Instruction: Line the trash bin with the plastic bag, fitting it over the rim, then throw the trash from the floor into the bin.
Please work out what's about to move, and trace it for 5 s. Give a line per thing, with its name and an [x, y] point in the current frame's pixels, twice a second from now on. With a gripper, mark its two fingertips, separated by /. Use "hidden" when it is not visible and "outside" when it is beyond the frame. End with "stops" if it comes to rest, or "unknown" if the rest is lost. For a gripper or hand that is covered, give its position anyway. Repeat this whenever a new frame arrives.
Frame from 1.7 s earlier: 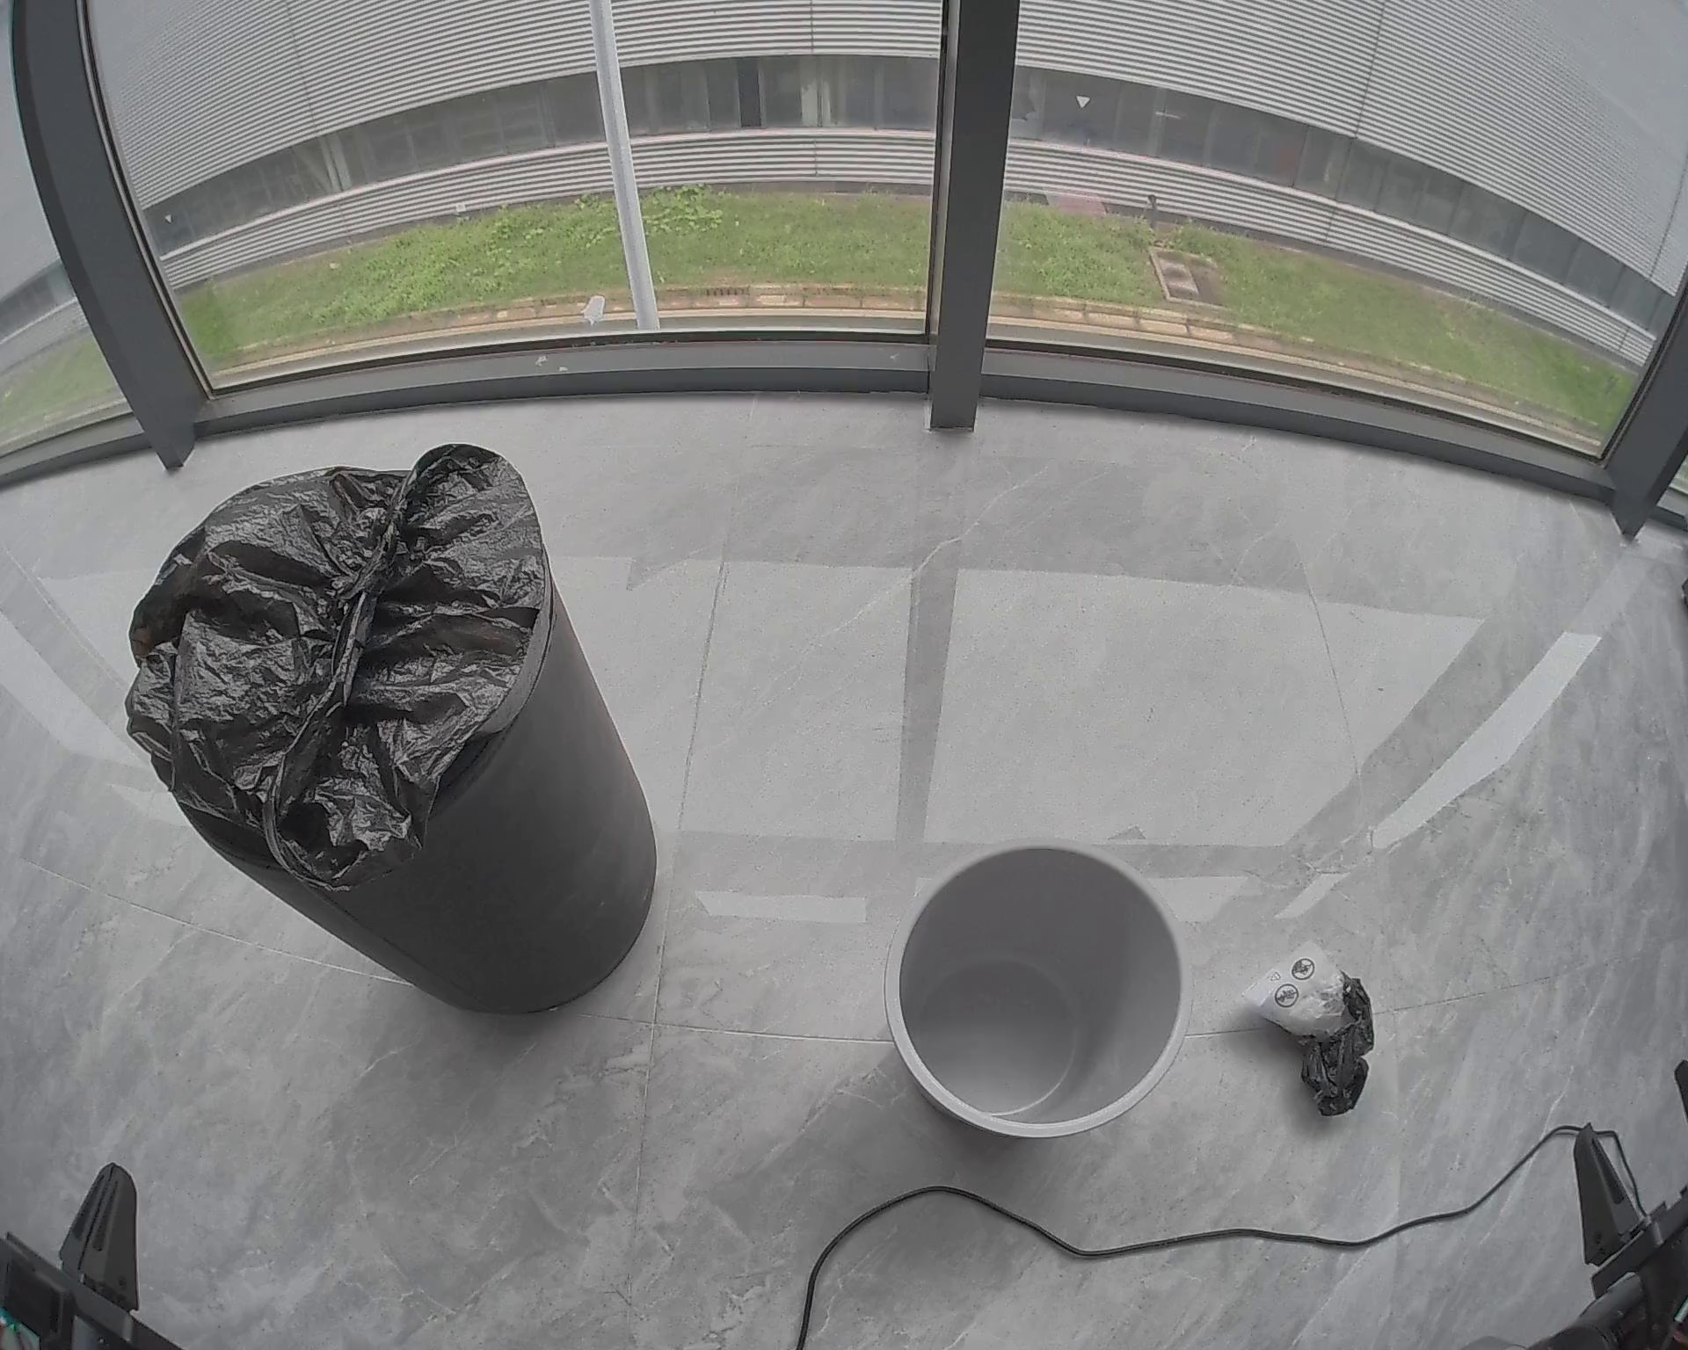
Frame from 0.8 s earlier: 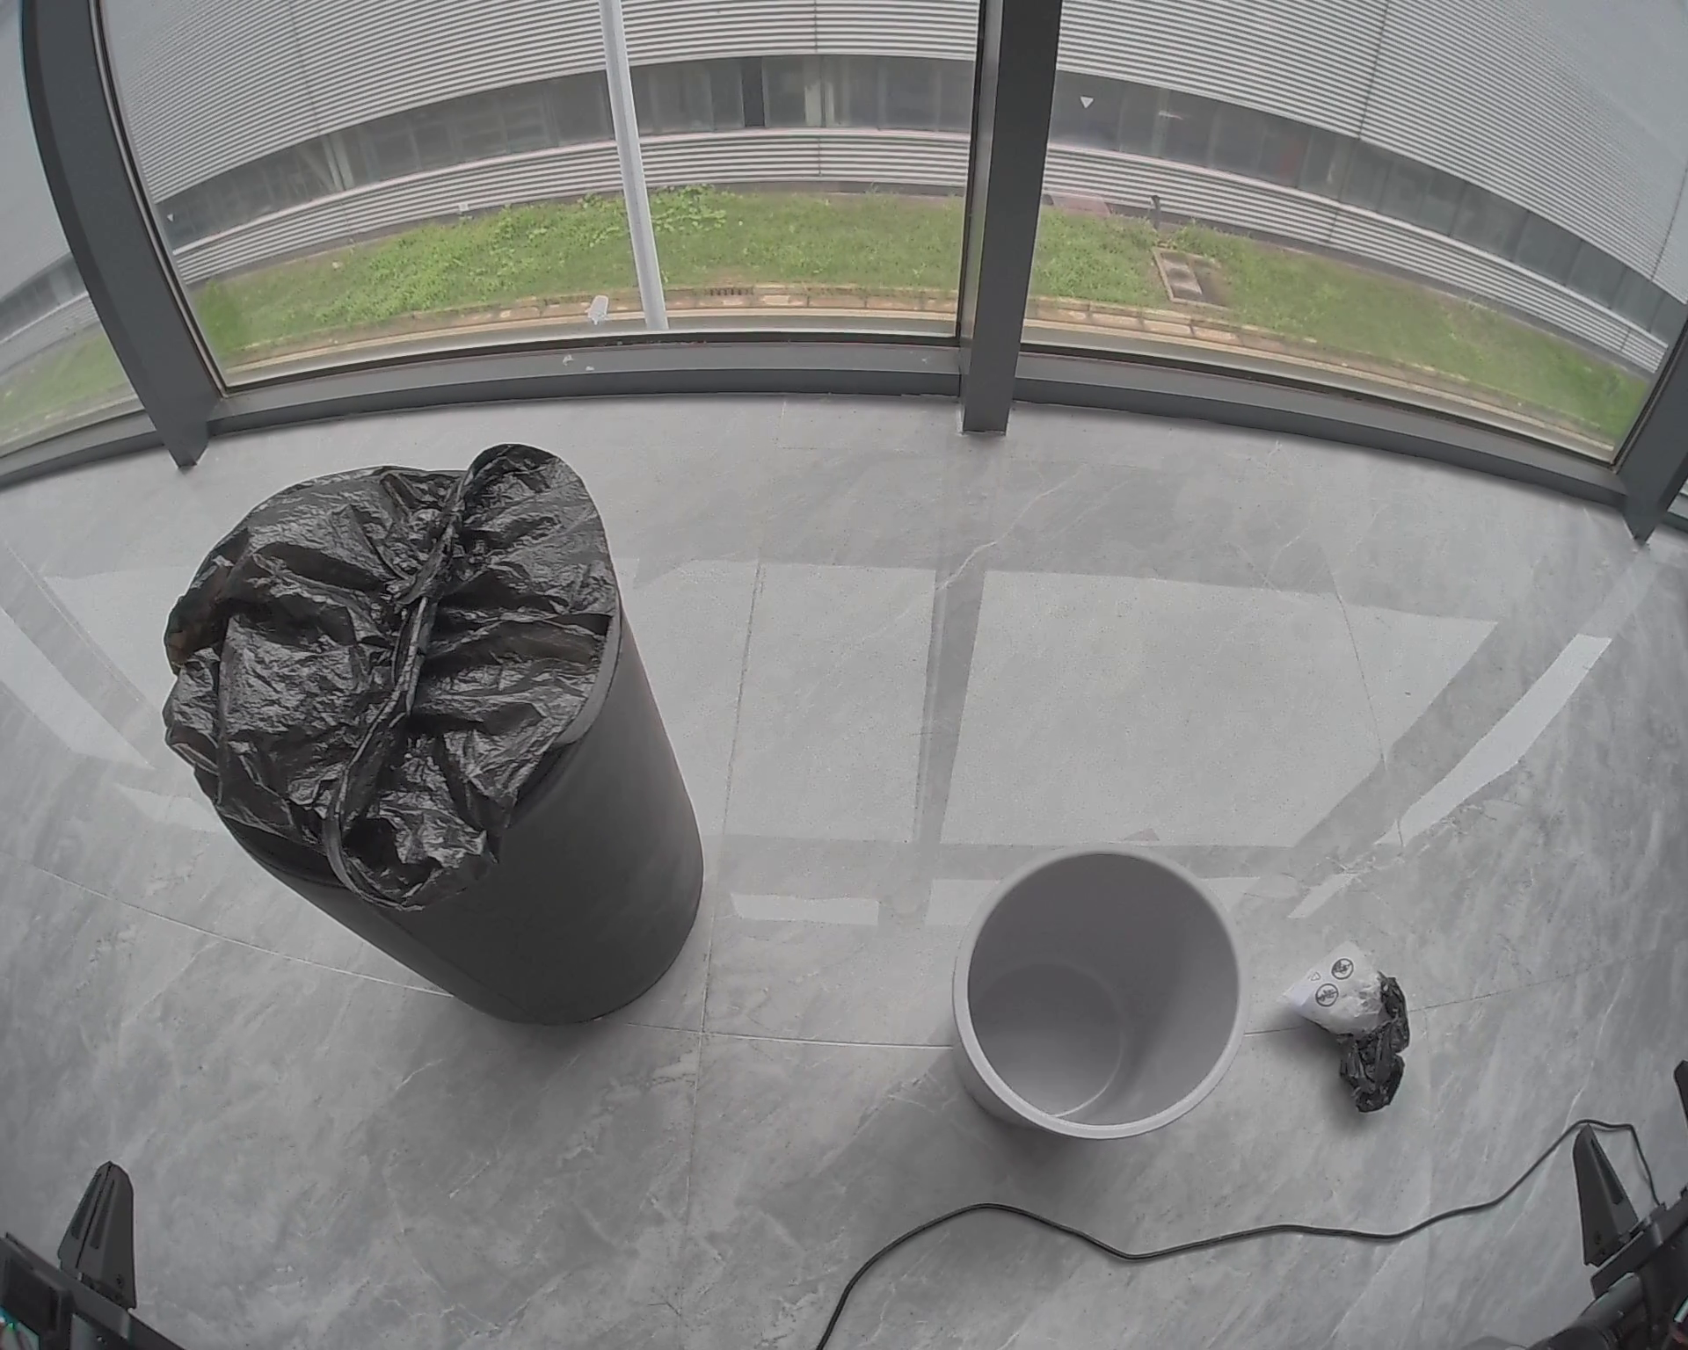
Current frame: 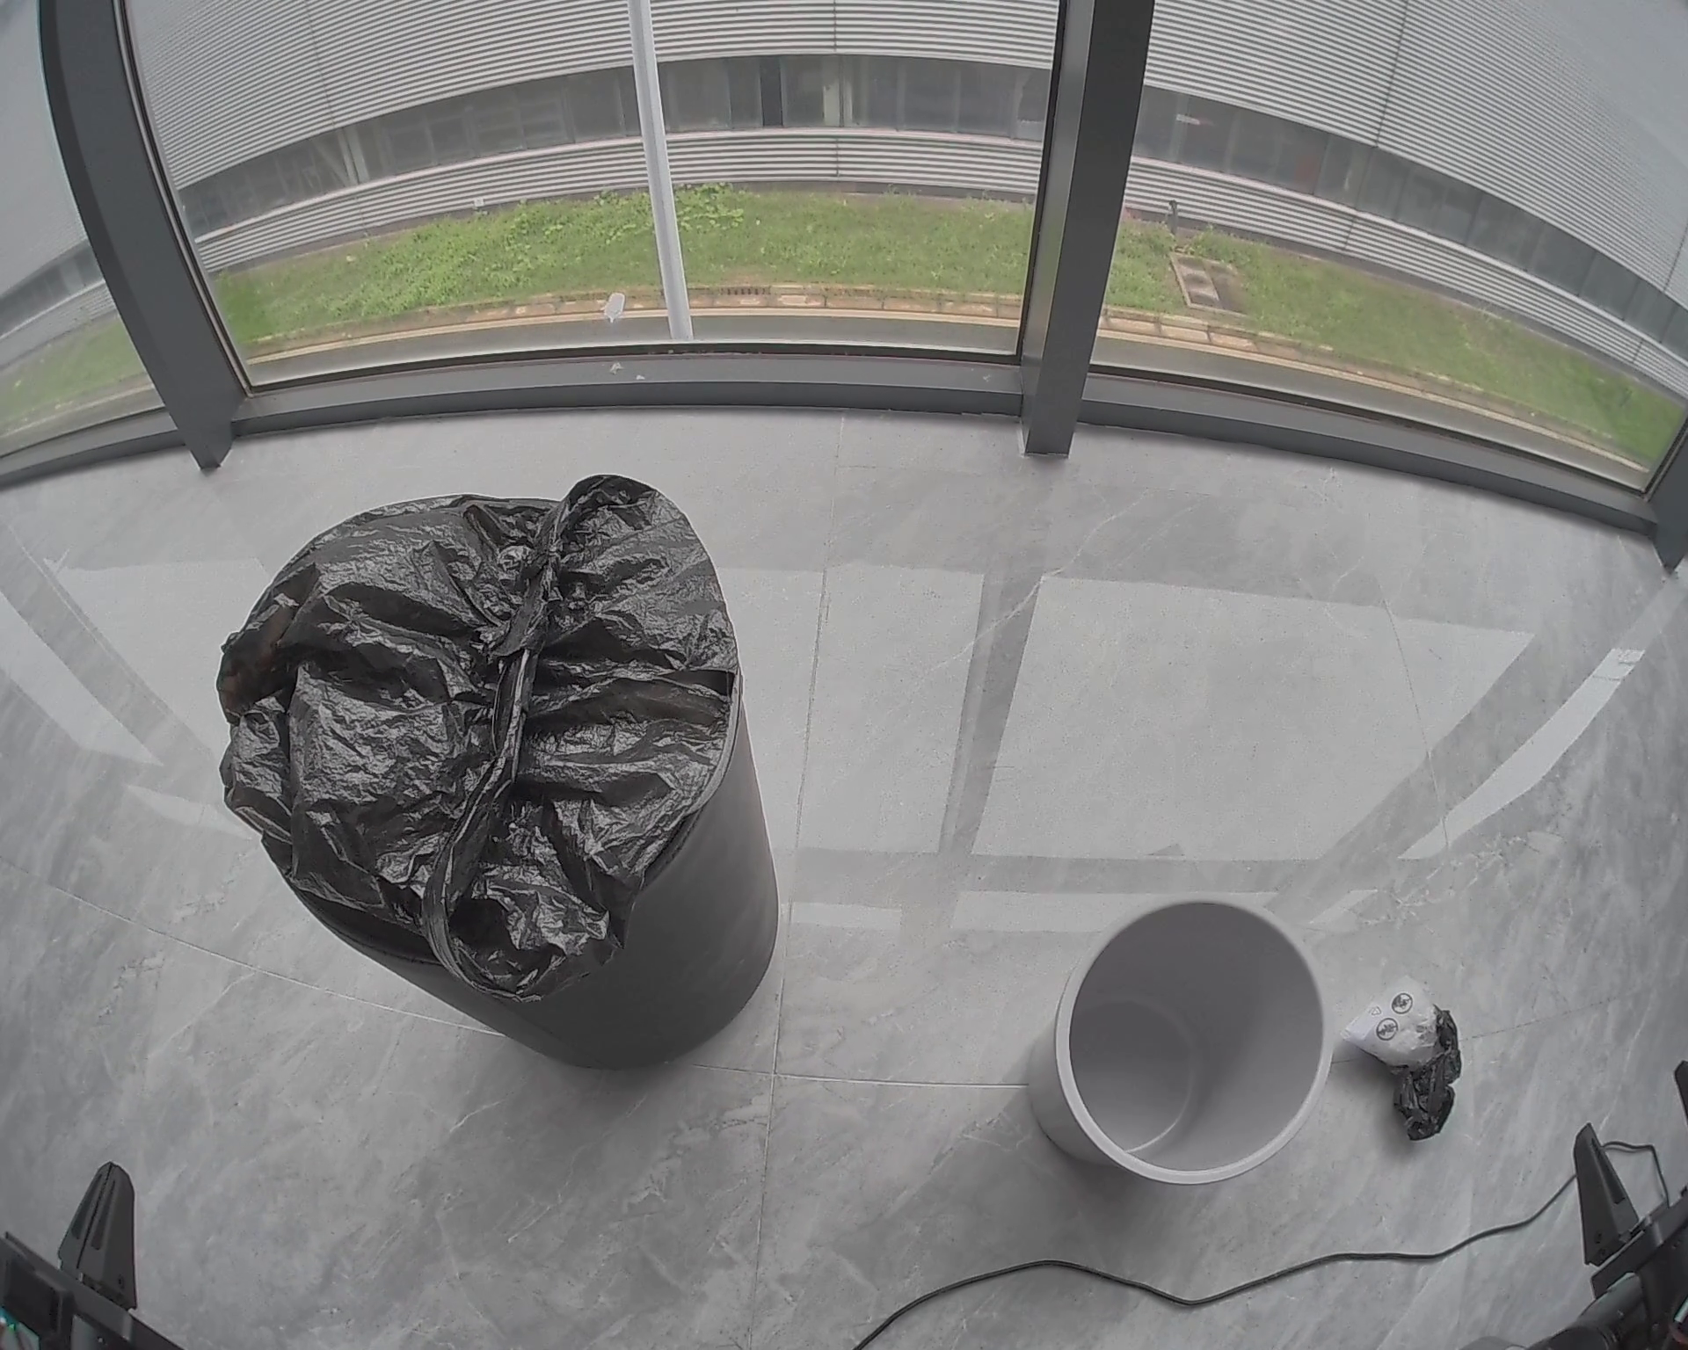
black plastic bag: [475, 720] [508, 736] [527, 746] [527, 746] [527, 746] [527, 746] [527, 746] [531, 748] [536, 747] [531, 724] [514, 680]
robot's left gripper: [119, 1171]/[124, 1173] [120, 1171]/[125, 1174] [124, 1175]/[130, 1178] outside/[47, 1069] [245, 966]/[306, 951] [492, 1056]/[583, 959] [528, 1005]/[619, 905] [550, 967]/[637, 888] [590, 965]/[596, 962] [533, 805]/[540, 808] [385, 735]/[392, 740]
robot's right gripper: [1600, 1124]/outside [1601, 1123]/outside [1600, 1123]/outside [1600, 1123]/outside [1600, 1124]/outside [1599, 1125]/[1686, 1066] [1598, 1126]/[1686, 1066] [1599, 1125]/[1686, 1066] [1599, 1124]/[1686, 1065] [1589, 1129]/[1679, 1069] [1592, 1013]/[1678, 936]

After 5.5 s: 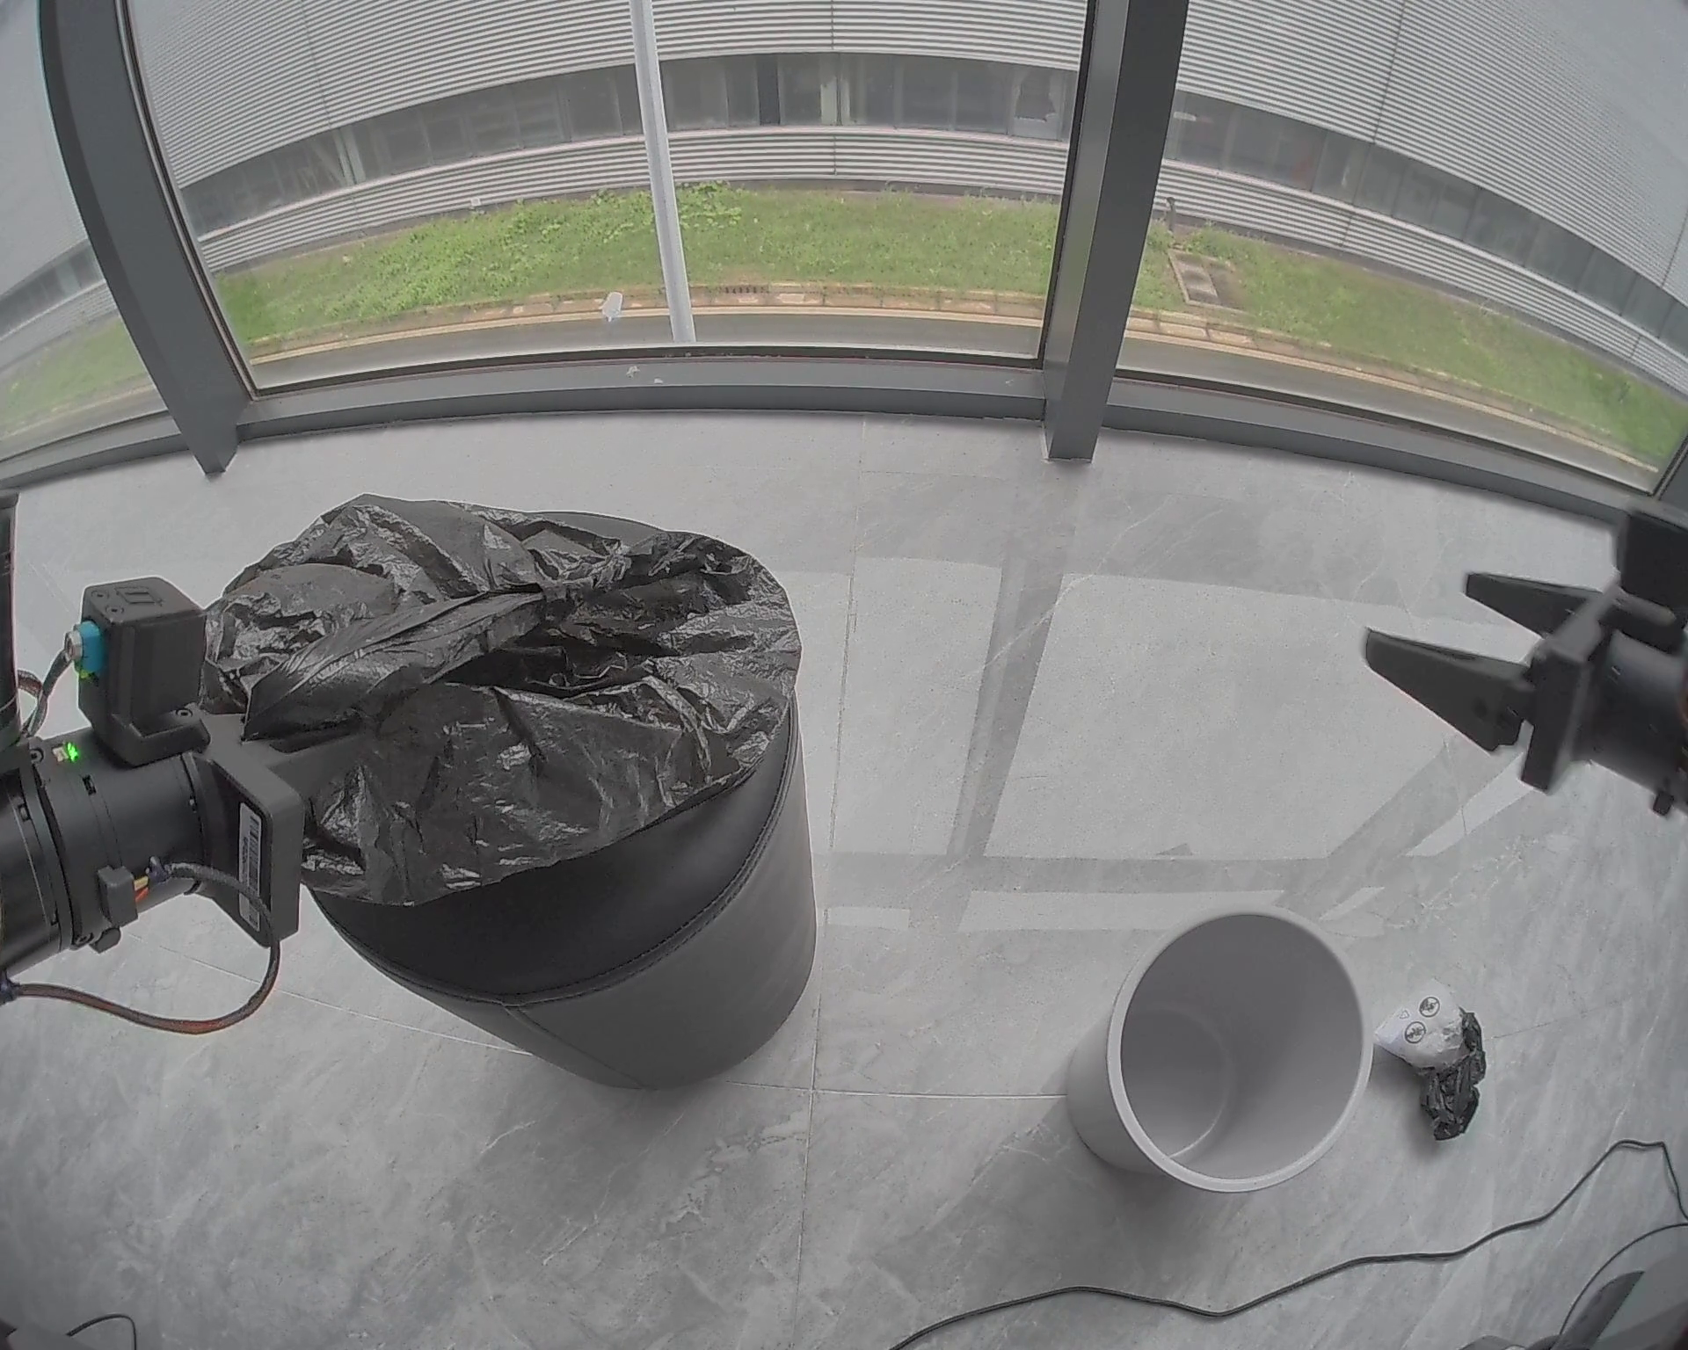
black plastic bag: [496, 688] [440, 802] [438, 902] [435, 902] [425, 910] [416, 915] [445, 887] [611, 852] [777, 818] [877, 842] [932, 906]
robot's left gripper: [348, 728]/[356, 733] [300, 892]/[308, 898] [317, 1028]/[324, 1035] [310, 1025]/[317, 1031] [302, 1029]/[309, 1036] [298, 1055]/[305, 1062] [281, 1026]/[288, 1032] [320, 965]/[327, 969] [528, 864]/[535, 866] [689, 938]/[695, 941] [715, 963]/[721, 967]
robot's right gripper: [1380, 620]/[1473, 569] [831, 564]/[967, 521] [633, 661]/[767, 584] [644, 712]/[767, 606] [613, 711]/[733, 603] [632, 706]/[710, 631] [672, 649]/[679, 643] [932, 697]/[938, 689] [1117, 670]/[1123, 662] [1210, 813]/[1215, 804] [1267, 871]/[1272, 862]

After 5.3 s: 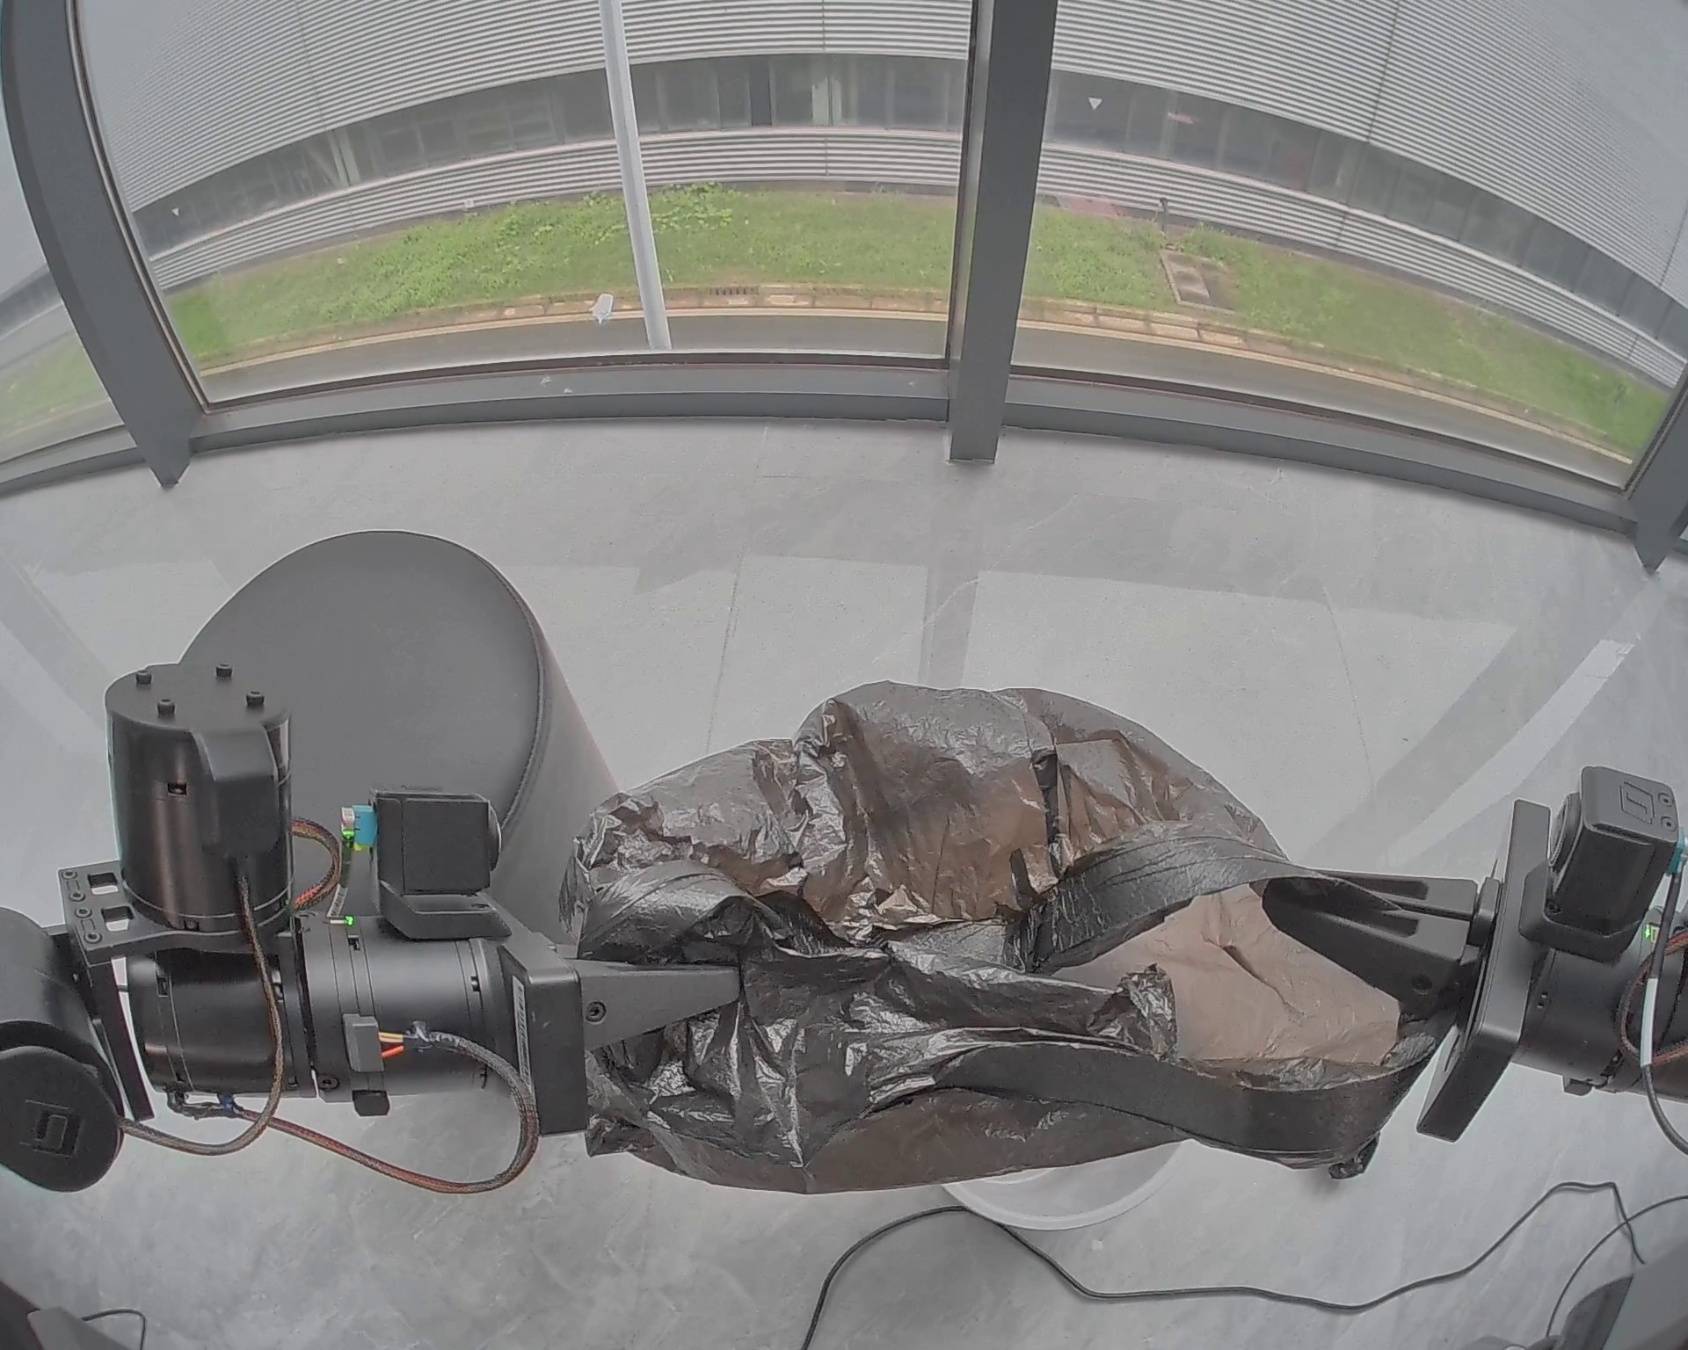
black plastic bag: [965, 944] [985, 951] [1004, 958] [1023, 965] [999, 888] [975, 894] [953, 956] [930, 1019] [913, 1000] [897, 962] [913, 982]
robot's left gripper: [732, 975]/[739, 979] [782, 992]/[788, 996] [851, 1046]/[856, 1049] [860, 1006]/[865, 1009] [877, 930]/[882, 932] [839, 1005]/[844, 1007] [837, 1022]/[842, 1023] [801, 1099]/[806, 1100] [839, 1018]/[844, 1019] [832, 1001]/[837, 1002] [852, 1025]/[857, 1025]
robot's right gripper: [1289, 884]/[1294, 874] [1288, 895]/[1292, 887] [1227, 904]/[1232, 897] [1186, 890]/[1191, 883] [1120, 854]/[1126, 848] [1055, 912]/[1060, 907] [1077, 975]/[1082, 971] [1060, 1128]/[1065, 1123] [1035, 982]/[1040, 979] [1019, 853]/[1023, 851] [1041, 1001]/[1046, 999]

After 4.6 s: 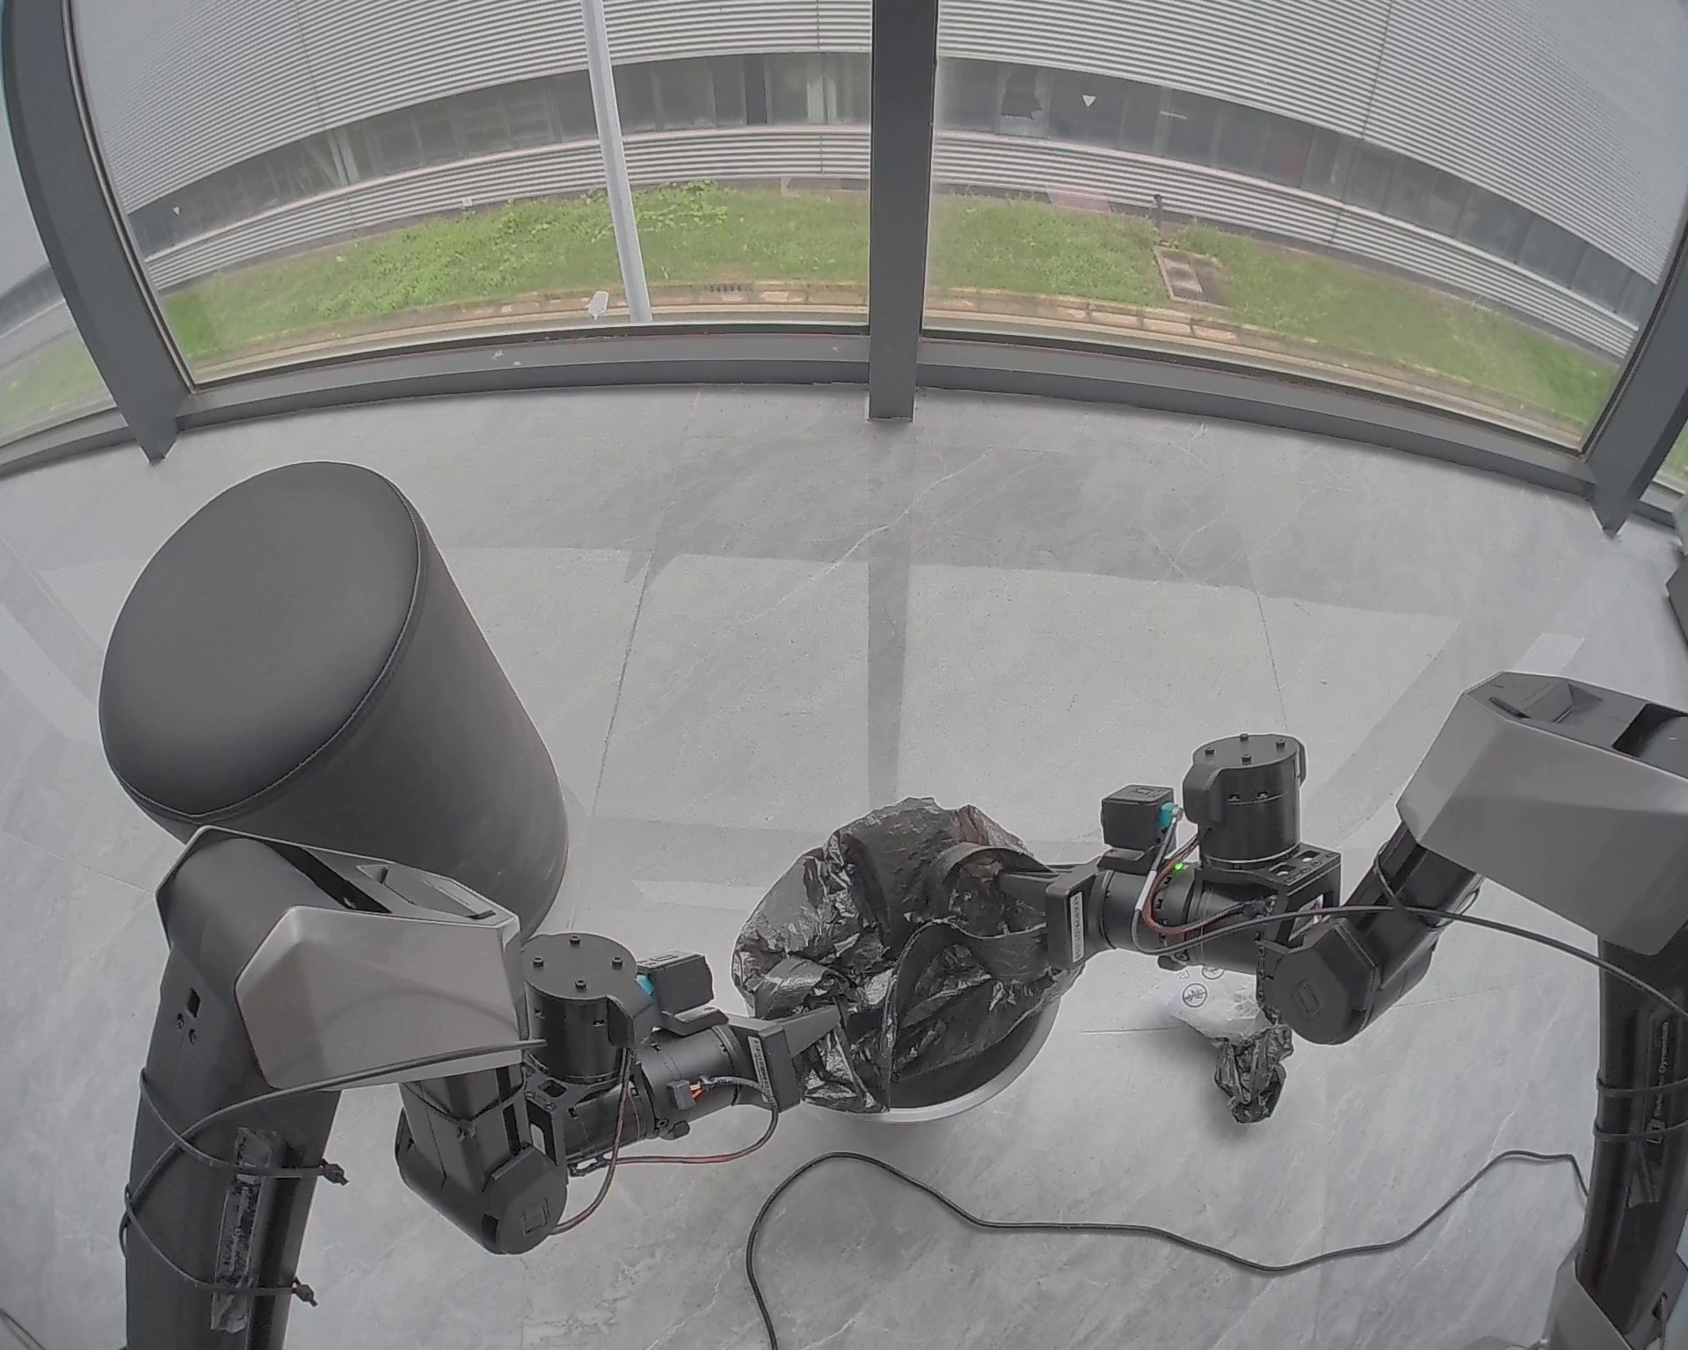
black plastic bag: [894, 954] [918, 989] [918, 981] [920, 972] [929, 968] [939, 961] [940, 966] [937, 975] [934, 976] [930, 974] [933, 995]
robot's left gripper: [832, 1008]/[837, 1009] [855, 1031]/[859, 1031] [811, 1024]/[814, 1022] [795, 1036]/[799, 1033] [818, 999]/[821, 995] [830, 998]/[833, 992] [793, 986]/[795, 979] [774, 949]/[776, 942] [816, 954]/[818, 947] [848, 965]/[851, 958] [875, 1037]/[880, 1034]
robot's right gripper: [1005, 869]/[1009, 867] [1052, 1002]/[1057, 999] [1101, 960]/[1106, 958] [1113, 976]/[1117, 974] [1106, 947]/[1110, 943] [1111, 955]/[1115, 950] [1114, 1004]/[1118, 999] [1136, 1046]/[1140, 1041] [1109, 1037]/[1113, 1032] [1091, 1043]/[1095, 1038] [1073, 1106]/[1150, 1029]

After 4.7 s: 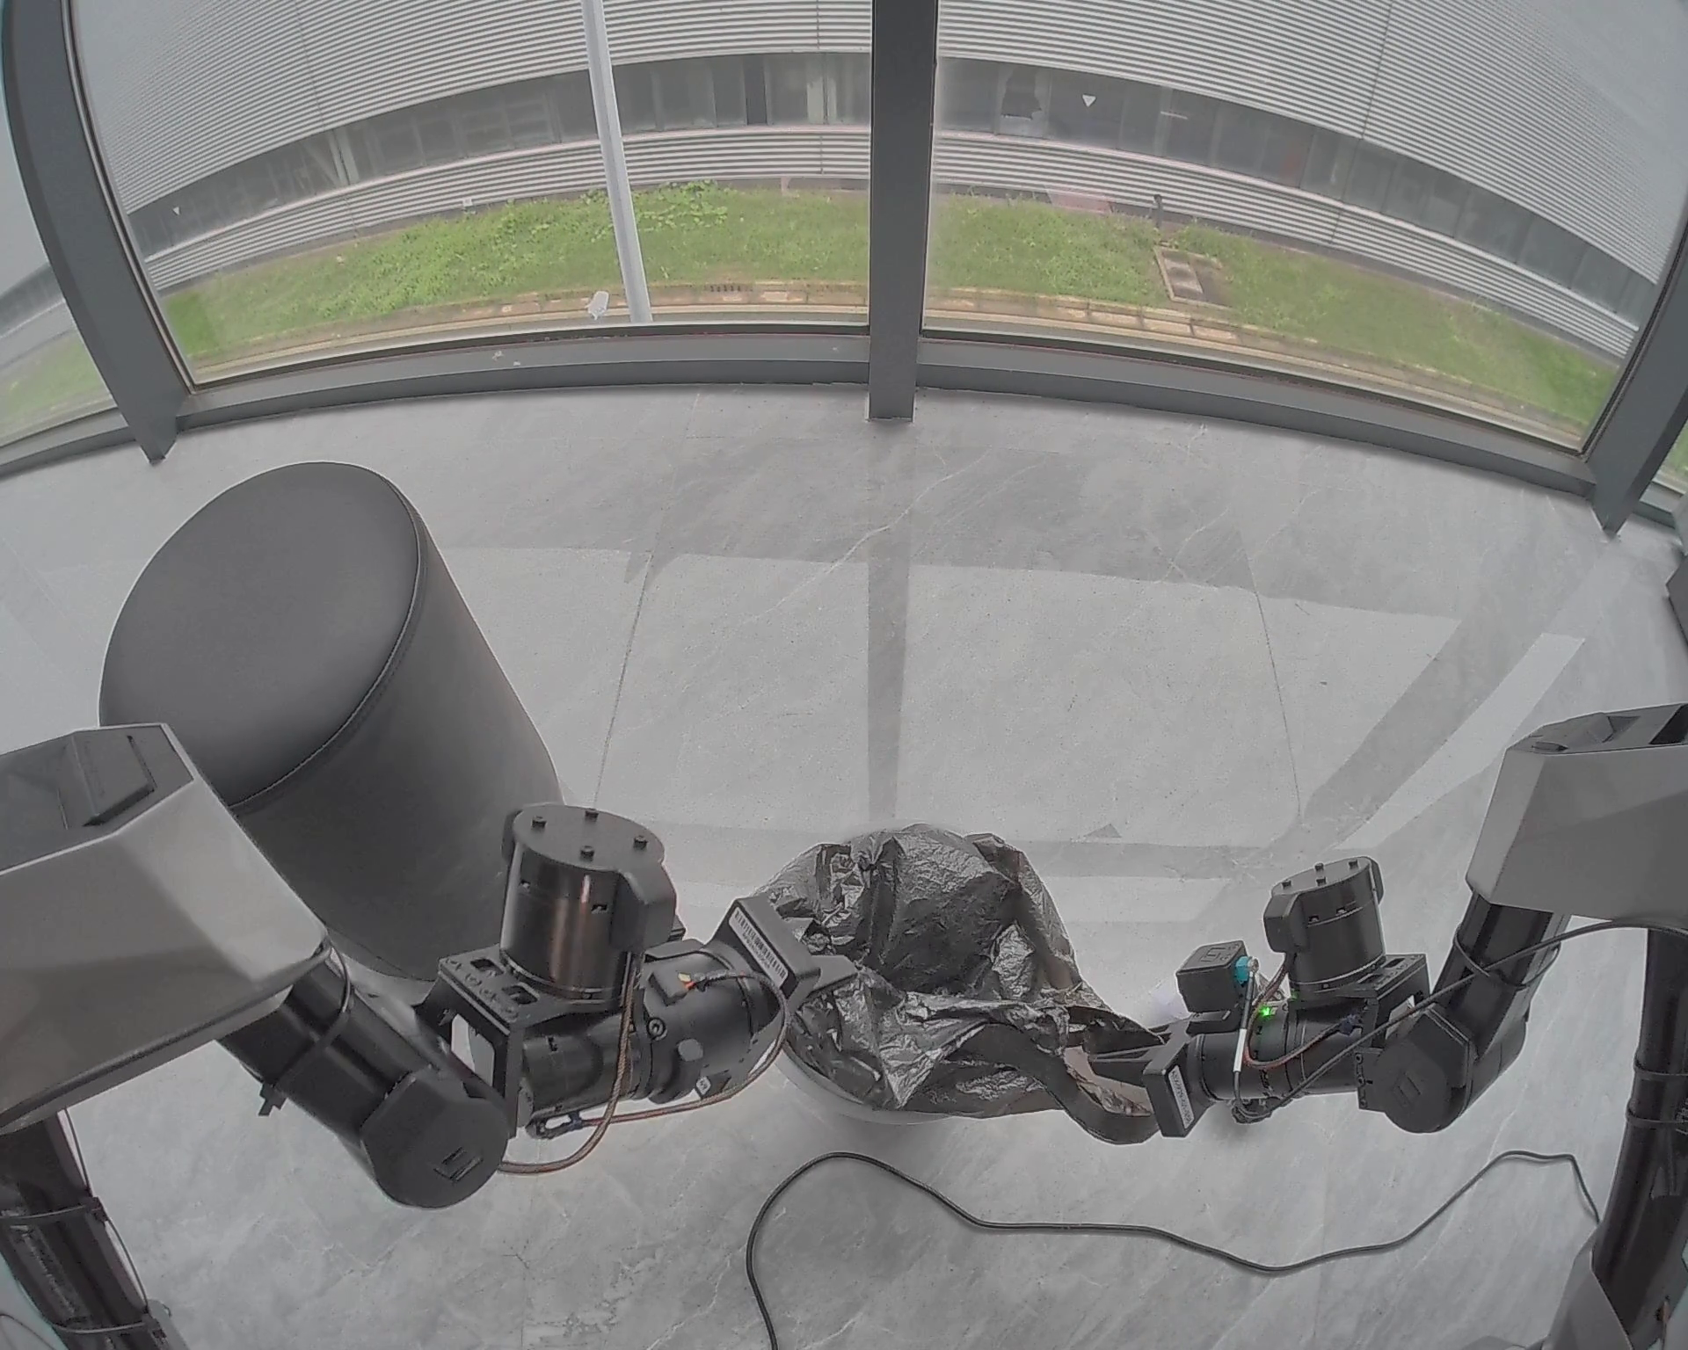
black plastic bag: [928, 976] [936, 1007] [938, 975] [938, 947] [935, 939] [928, 941] [919, 948] [926, 941] [920, 951] [913, 956] [891, 981]
robot's left gripper: [851, 973]/[855, 967] [889, 1052]/[894, 1049] [878, 961]/[883, 959] [856, 898]/[859, 895] [846, 875]/[849, 873] [846, 875]/[849, 872] [847, 875]/[850, 872] [837, 907]/[840, 904] [826, 935]/[829, 932] stops
robot's right gripper: [1096, 1052]/[1107, 1040] [1077, 1108]/[1155, 1028] [1040, 971]/[1123, 893] [1088, 899]/[1163, 821] [1055, 952]/[1129, 863] [998, 974]/[1075, 878] [949, 991]/[1018, 909] [1044, 895]/[1048, 891] [1086, 894]/[1090, 890] [919, 974]/[1007, 875] [819, 1069]/[906, 959]

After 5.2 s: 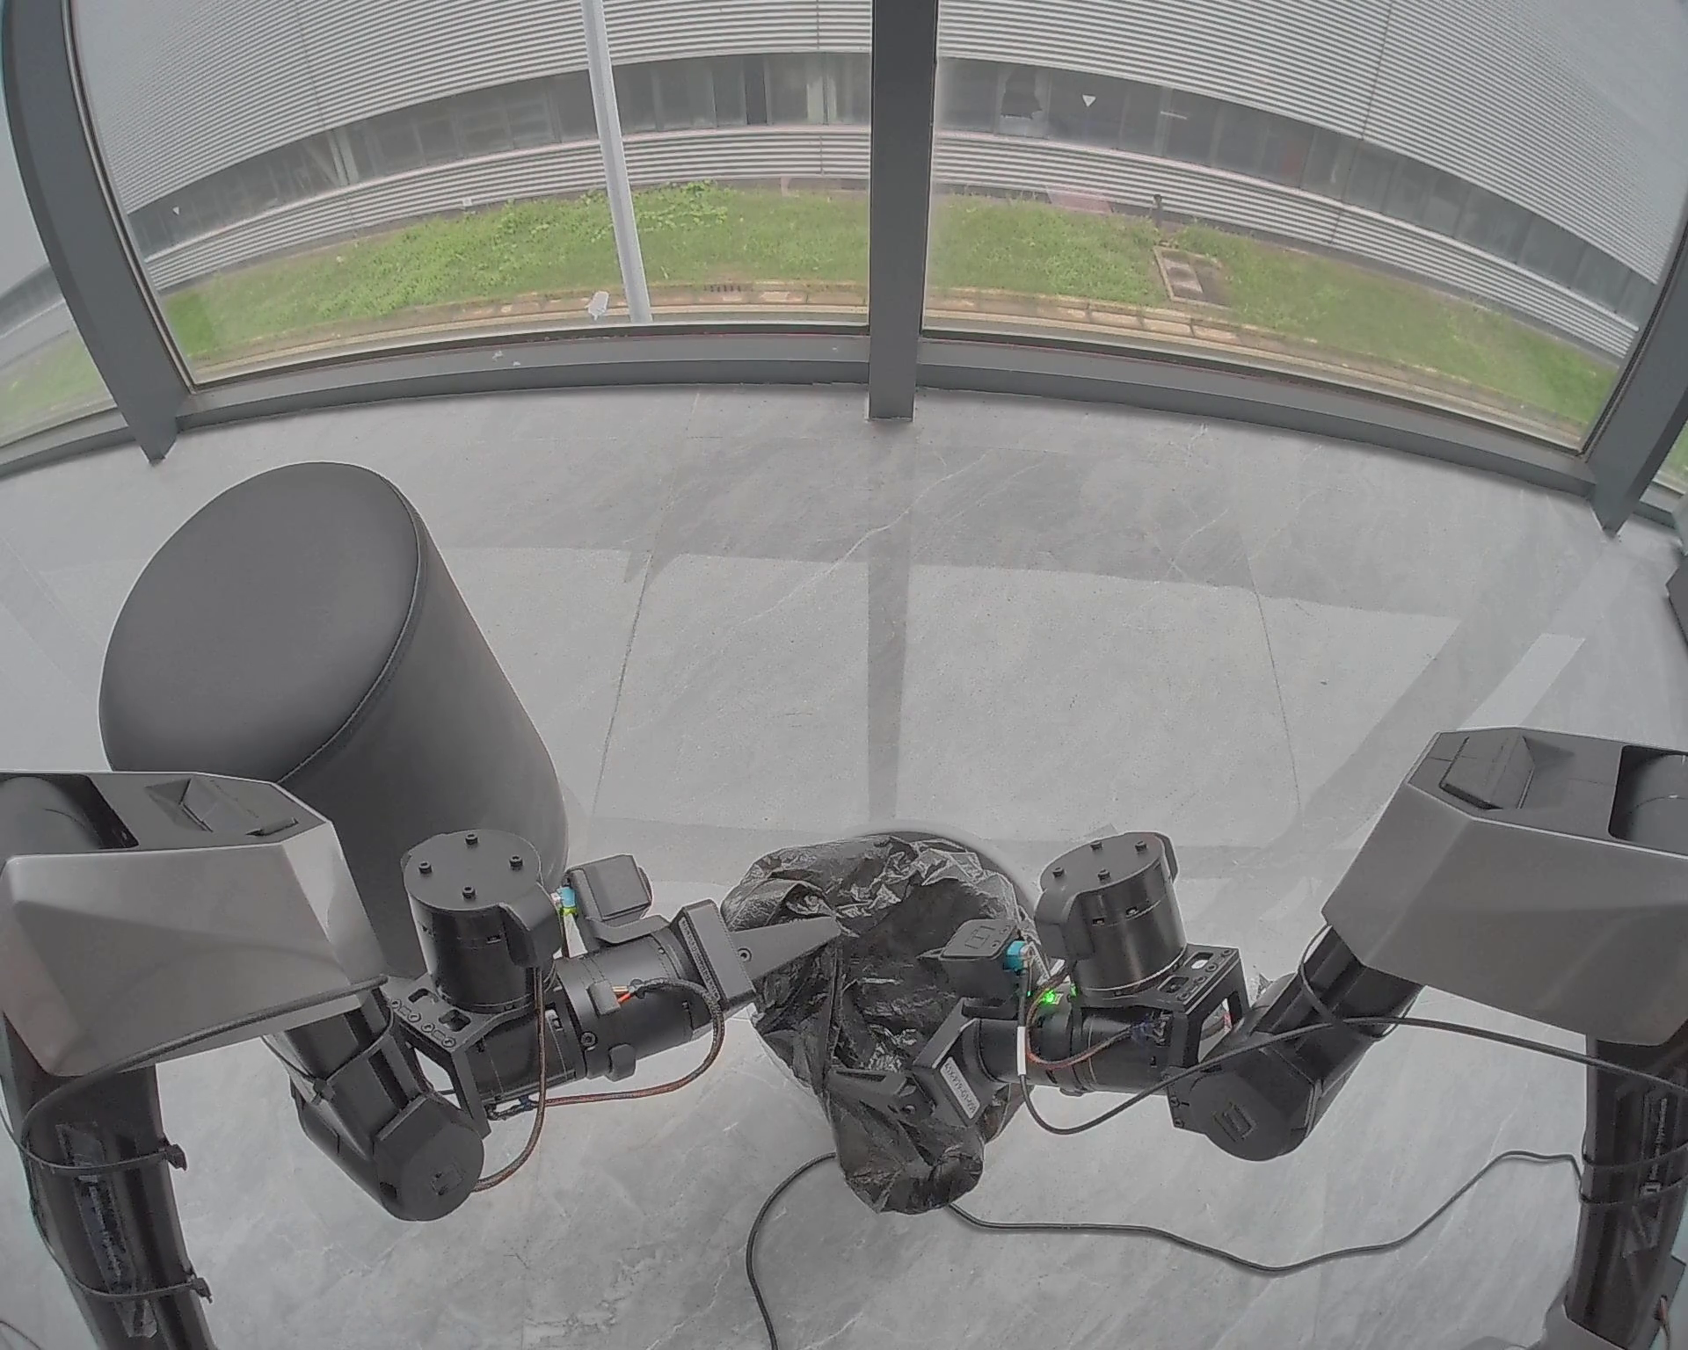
black plastic bag: [878, 997] [882, 995] [897, 988] [900, 983] [907, 971] [930, 948] [931, 963] [902, 965] [898, 952] [894, 939] [891, 928]
robot's left gripper: [830, 927]/[834, 925] [836, 915]/[839, 913] [846, 899]/[849, 896] [863, 864]/[866, 861] [866, 865]/[869, 863] [832, 872]/[835, 870] [821, 947]/[825, 946] [729, 953]/[734, 952] [743, 916]/[748, 915] [750, 882]/[755, 881] [758, 846]/[762, 845]
robot's right gripper: [836, 1060]/[923, 954] [872, 1034]/[960, 936] [867, 961]/[961, 867] [832, 983]/[921, 880] [863, 934]/[918, 875] [985, 847]/[990, 843] [1002, 800]/[1007, 795] [950, 821]/[954, 816] [931, 804]/[935, 799] [971, 759]/[975, 754] [976, 738]/[980, 734]

